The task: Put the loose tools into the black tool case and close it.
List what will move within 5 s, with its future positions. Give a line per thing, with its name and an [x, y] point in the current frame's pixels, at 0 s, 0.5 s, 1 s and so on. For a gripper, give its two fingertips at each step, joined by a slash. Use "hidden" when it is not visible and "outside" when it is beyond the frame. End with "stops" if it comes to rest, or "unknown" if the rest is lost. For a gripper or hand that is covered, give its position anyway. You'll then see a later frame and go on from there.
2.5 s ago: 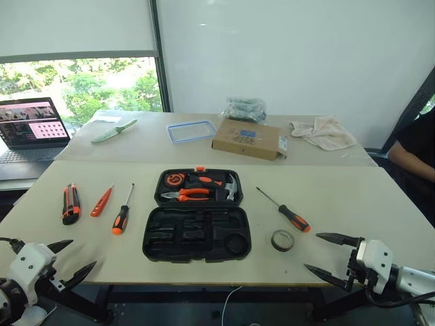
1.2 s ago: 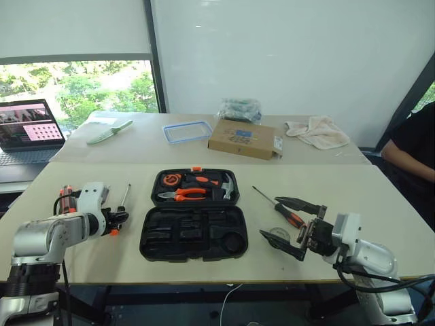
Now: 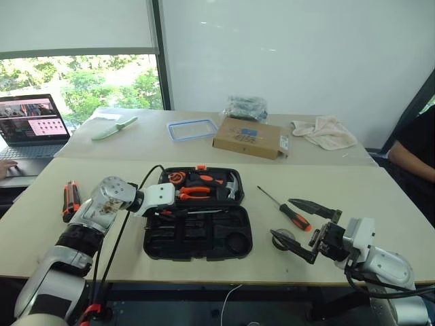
orange and black screwdriver: [287, 211] [288, 211] [287, 211] [287, 211] [286, 210] [284, 209] [284, 208] [271, 181] [209, 217] [209, 216] [215, 215]
orange voltage tester pen: hidden hidden hidden hidden hidden [105, 200] [97, 200] [92, 203] [99, 199] stops
orange and black utility knife: [71, 202] [74, 202] [74, 202] [73, 202] [74, 202] [74, 202] [65, 204] [58, 208] [66, 203] [67, 202] [71, 201]
left gripper: [175, 211]/[175, 216] [181, 210]/[180, 215] [186, 209]/[185, 213] [190, 209]/[188, 212] [166, 210]/[169, 224] [143, 212]/[150, 236] [157, 206]/[165, 232] [152, 211]/[161, 237] [145, 217]/[156, 242] [143, 218]/[155, 244] [142, 219]/[154, 244]
right gripper: [288, 200]/[270, 230] [285, 201]/[268, 232] [283, 203]/[266, 234] [281, 204]/[264, 236] [301, 204]/[282, 229] [320, 204]/[300, 221] [297, 205]/[284, 213] [277, 180]/[270, 190] [217, 211]/[215, 220] [215, 211]/[213, 219] [222, 211]/[220, 219]

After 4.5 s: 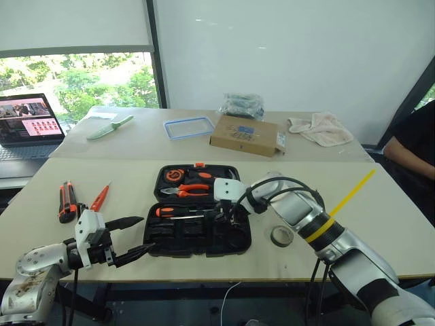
orange voltage tester pen: [99, 199] [101, 198] [97, 200] [97, 200] [95, 200] [99, 199] [98, 200] [95, 200] [117, 201] [175, 212] [175, 222]
left gripper: [143, 218]/[155, 244] [142, 219]/[154, 244] [140, 217]/[152, 242] [140, 215]/[152, 240] [138, 216]/[150, 240] [63, 243]/[89, 251] [48, 234]/[78, 234] [87, 193]/[113, 195] [114, 199]/[121, 200] [173, 206]/[172, 216] [175, 217]/[174, 226]
right gripper: [215, 211]/[213, 219] [222, 211]/[220, 219] [215, 202]/[208, 217] [209, 208]/[208, 211] [202, 213]/[200, 217] [239, 199]/[231, 221] [259, 187]/[247, 215] [254, 177]/[241, 205] [257, 176]/[244, 205] [263, 179]/[250, 208] [263, 180]/[248, 209]

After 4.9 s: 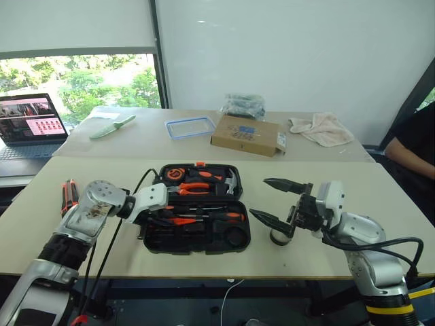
left gripper: [175, 217]/[174, 225] [174, 218]/[174, 226] [175, 217]/[177, 230] [179, 216]/[178, 220] [180, 221]/[179, 225] [183, 221]/[182, 225] [182, 218]/[181, 220] [182, 218]/[180, 222] [111, 235]/[126, 239] [22, 256]/[58, 259] [49, 209]/[77, 209]
right gripper: [263, 180]/[249, 209] [262, 180]/[247, 209] [261, 181]/[247, 209] [259, 183]/[245, 213] [258, 183]/[244, 213] [257, 184]/[243, 213] [256, 186]/[243, 215] [256, 187]/[243, 217] [255, 190]/[242, 221] [253, 194]/[241, 226] [248, 192]/[238, 225]

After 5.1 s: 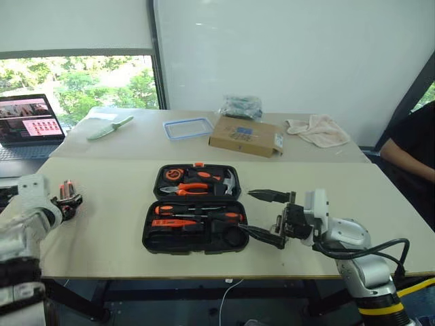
orange and black utility knife: [68, 201] [71, 200] [126, 195] [189, 228] [188, 234] [188, 234] [188, 235] [189, 238] [189, 239] stops
left gripper: [56, 198]/[82, 198] [67, 200]/[81, 201] [119, 194]/[130, 202] [179, 220]/[182, 239] [181, 226]/[178, 244] [181, 227]/[178, 244] [181, 227]/[177, 245] [184, 229]/[182, 238] [186, 230]/[184, 234] [187, 231]/[186, 235] [181, 232]/[180, 241]
right gripper: [247, 192]/[237, 224] [248, 196]/[237, 227] [257, 202]/[246, 233] [265, 212]/[256, 245] [265, 218]/[257, 252] [265, 215]/[256, 248] [264, 212]/[255, 244] [262, 212]/[253, 244] [260, 212]/[251, 244] [262, 212]/[253, 244] [278, 219]/[268, 250]

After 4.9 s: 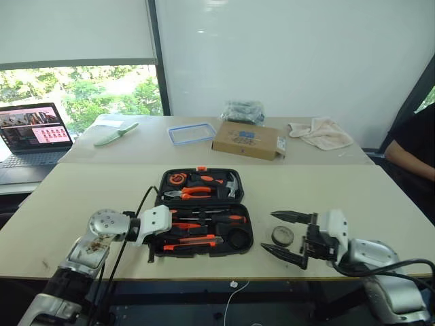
orange and black screwdriver: [188, 212] [186, 213] [187, 213] [186, 214] [185, 214] [185, 214] [184, 214] [186, 213] [191, 224] stops
orange and black screwdriver: [217, 219] [215, 219] [217, 220] [216, 220] [214, 219] [215, 220] [214, 220] [216, 220] [222, 233] stops
orange voltage tester pen: [181, 225] [178, 226] [179, 227] [178, 227] [177, 227] [177, 227] [176, 227] [177, 227] [182, 239] stops
orange and black utility knife: [190, 242] [189, 242] [190, 244] [189, 244] [188, 244] [189, 244] [187, 244] [188, 244] [192, 258] stops
roll of black tape: [283, 236] [281, 236] [284, 238] [263, 237] [242, 236] [238, 239] [236, 240] [237, 240] [245, 258] stops
black tool case: [201, 214] [199, 214] [200, 214] [200, 214] [199, 214] [199, 214] [198, 215] [199, 214] [205, 225] stops
left gripper: [190, 233]/[188, 237] [146, 226]/[148, 259] [154, 225]/[153, 259] [154, 229]/[154, 262] [155, 232]/[155, 266] [155, 230]/[157, 262] [136, 207]/[141, 217] [152, 201]/[154, 204] [162, 211]/[163, 214] [137, 208]/[150, 216] [150, 204]/[157, 211]
right gripper: [270, 213]/[260, 244] [309, 240]/[299, 274] [279, 234]/[276, 255] [258, 235]/[255, 252] [237, 235]/[234, 248] [232, 230]/[232, 253] [255, 212]/[254, 223] [245, 204]/[244, 208] [250, 214]/[250, 218] [265, 211]/[259, 223] [253, 204]/[249, 213]

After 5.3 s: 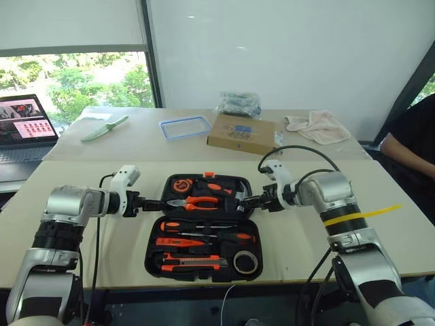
black tool case: [205, 229] [204, 228] [204, 233] [205, 240] [206, 247] [206, 242] [206, 230] [207, 221] stops
left gripper: [165, 202]/[165, 207] [161, 200]/[161, 204] [151, 204]/[154, 213] [141, 211]/[147, 226] [130, 218]/[141, 238] [150, 209]/[151, 212] [158, 218]/[158, 222] [169, 205]/[169, 208] [190, 190]/[190, 192] [202, 200]/[201, 203] [203, 200]/[202, 203]
right gripper: [241, 200]/[241, 204] [244, 199]/[244, 203] [255, 208]/[254, 215] [266, 220]/[265, 231] [277, 232]/[275, 247] [260, 266]/[260, 270] [240, 243]/[240, 247] [246, 234]/[246, 237] [244, 250]/[244, 252] [237, 242]/[237, 245] [234, 238]/[234, 242]

